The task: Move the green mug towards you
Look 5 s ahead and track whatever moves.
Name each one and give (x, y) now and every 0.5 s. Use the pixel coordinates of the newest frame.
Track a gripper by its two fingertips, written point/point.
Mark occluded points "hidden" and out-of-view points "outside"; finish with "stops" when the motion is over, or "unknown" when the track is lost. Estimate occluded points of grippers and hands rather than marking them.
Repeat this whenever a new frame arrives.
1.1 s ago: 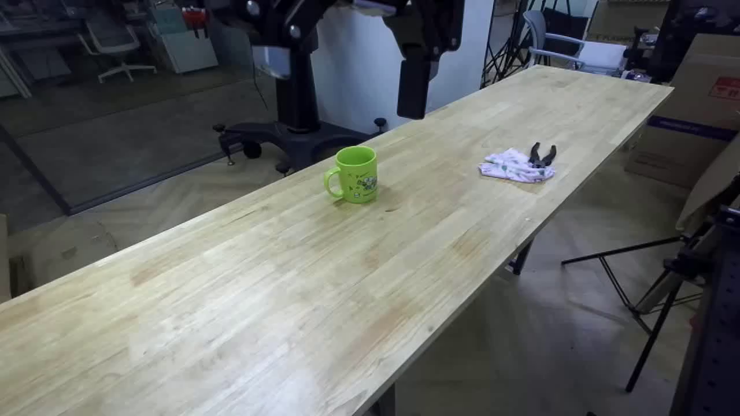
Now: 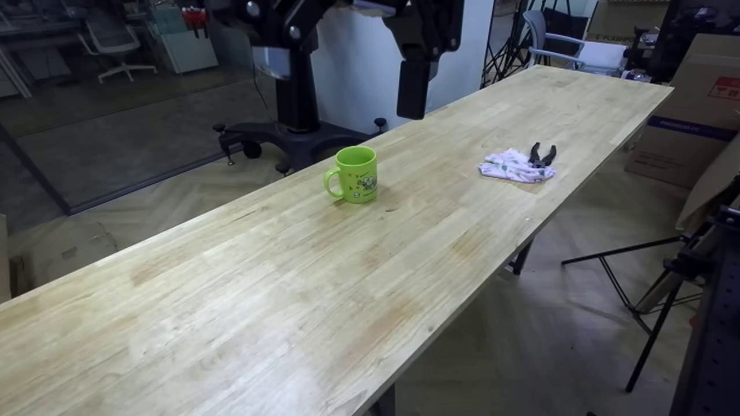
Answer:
gripper: (405, 114)/(296, 120) (405, 114)/(296, 120) (405, 114)/(296, 121) (388, 78)/(319, 99) (398, 74)/(341, 99) (429, 77)/(379, 93) (440, 74)/(395, 88) (418, 86)/(374, 98) (403, 119)/(364, 131) (403, 126)/(366, 140) (406, 145)/(371, 160)

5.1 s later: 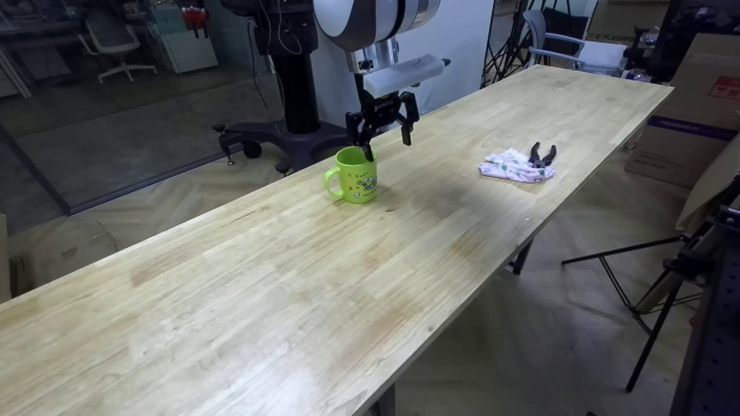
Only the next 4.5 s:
green mug: (354, 174) (354, 174) (354, 174) (355, 175) (362, 179) (386, 191) (403, 204) (418, 215) (427, 219) (428, 220)
gripper: (405, 145)/(371, 161) (398, 142)/(365, 157) (393, 147)/(364, 161) (383, 159)/(371, 164) (379, 162)/(375, 164) (406, 174)/(402, 176) (421, 185)/(417, 186) (446, 202)/(441, 203) (459, 200)/(445, 203) (471, 175)/(433, 182)

